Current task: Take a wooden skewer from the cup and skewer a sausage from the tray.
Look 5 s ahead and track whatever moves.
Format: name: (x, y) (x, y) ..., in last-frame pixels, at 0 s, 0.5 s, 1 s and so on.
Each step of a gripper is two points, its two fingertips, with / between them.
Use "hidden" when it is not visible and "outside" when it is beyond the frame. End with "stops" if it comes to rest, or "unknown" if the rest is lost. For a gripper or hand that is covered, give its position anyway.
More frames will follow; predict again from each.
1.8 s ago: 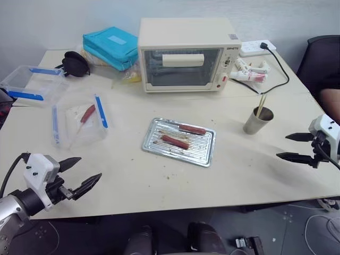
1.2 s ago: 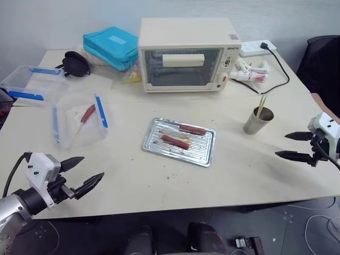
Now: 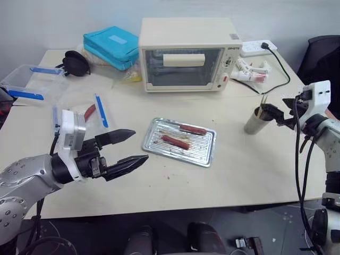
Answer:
wooden skewer: (260, 110) (260, 110) (260, 110) (259, 110) (259, 110) (260, 110) (260, 110) (261, 112) (263, 112) (267, 112) (300, 74)
metal cup: (258, 121) (258, 121) (258, 121) (258, 121) (258, 121) (258, 121) (258, 121) (258, 121) (262, 121) (269, 122) (269, 122)
left gripper: (136, 132)/(149, 156) (136, 130)/(149, 154) (135, 128)/(149, 151) (136, 126)/(151, 149) (138, 123)/(152, 147) (138, 122)/(152, 146) (138, 123)/(152, 146) (137, 122)/(152, 145) (136, 121)/(151, 145) (135, 121)/(150, 144) (143, 119)/(155, 142)
right gripper: (261, 105)/(282, 99) (259, 102)/(276, 97) (258, 98)/(271, 94) (264, 98)/(276, 95) (264, 100)/(276, 97) (265, 97)/(277, 94) (267, 95)/(278, 92) (264, 100)/(271, 97) (264, 100)/(269, 98) (267, 97)/(270, 95) (307, 57)/(310, 55)

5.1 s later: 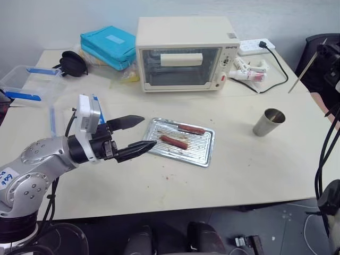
wooden skewer: (308, 66) (226, 81) (186, 125) (184, 126) (180, 126) (179, 126) (180, 124) (180, 123) (170, 122) (134, 127) (130, 131)
left gripper: (144, 118)/(157, 142) (151, 101)/(167, 124) (159, 126)/(176, 147) (163, 125)/(177, 139) (168, 127)/(175, 133) (171, 132)/(176, 137) (171, 131)/(176, 134) (170, 129)/(174, 132) (159, 128)/(162, 130) (127, 130)/(130, 132) (118, 136)/(121, 139)
right gripper: (317, 48)/(319, 45) (231, 74)/(233, 72) (194, 115)/(195, 113) (191, 117)/(193, 115) (188, 118)/(189, 116) (187, 116)/(188, 114) (188, 115)/(189, 113) (189, 114)/(190, 112) (191, 123)/(192, 115) (190, 140)/(200, 131) (175, 148)/(184, 134)

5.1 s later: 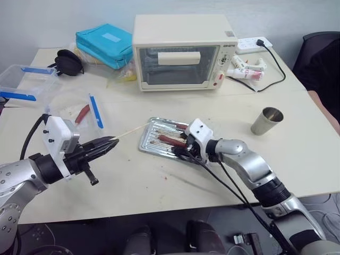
wooden skewer: (129, 132) (130, 129) (134, 135) (149, 149) (156, 152) (155, 152) (158, 150) (152, 148) stops
red sausage: (172, 141) (172, 141) (180, 138) (205, 150) (200, 148) (200, 154) (195, 154) (201, 153) (198, 150) (195, 150) (200, 149)
left gripper: (116, 137)/(119, 140) (117, 134)/(120, 137) (122, 139)/(125, 141) (131, 148)/(132, 152) (138, 150)/(139, 155) (137, 150)/(138, 155) (140, 149)/(141, 154) (134, 147)/(135, 151) (136, 146)/(137, 150) (138, 145)/(138, 150) (135, 146)/(137, 150)
right gripper: (172, 150)/(181, 135) (172, 146)/(176, 138) (180, 141)/(183, 136) (209, 155)/(209, 147) (206, 154)/(207, 145) (206, 159)/(206, 150) (200, 158)/(202, 149) (206, 158)/(207, 149) (203, 156)/(204, 147) (200, 155)/(201, 146) (205, 155)/(206, 146)

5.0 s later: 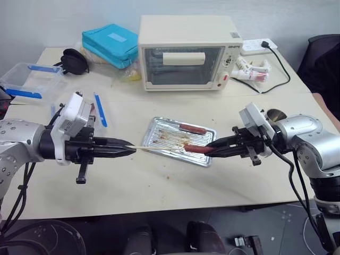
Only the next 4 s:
wooden skewer: (153, 148) (153, 147) (153, 144) (155, 145) (156, 147) (157, 148) (141, 142) (98, 122) (55, 103)
red sausage: (200, 149) (199, 149) (196, 148) (195, 149) (193, 151) (192, 153) (169, 144) (116, 117) (63, 89)
left gripper: (135, 146)/(137, 150) (135, 145)/(136, 149) (134, 142)/(135, 146) (137, 143)/(138, 148) (139, 145)/(139, 150) (139, 145)/(140, 150) (125, 142)/(126, 146) (85, 129)/(89, 131) (46, 117)/(51, 117)
right gripper: (205, 155)/(206, 146) (203, 155)/(205, 146) (200, 154)/(202, 145) (200, 155)/(201, 146) (198, 157)/(199, 148) (196, 158)/(197, 149) (194, 153)/(193, 143) (193, 136)/(193, 123) (191, 119)/(194, 103)

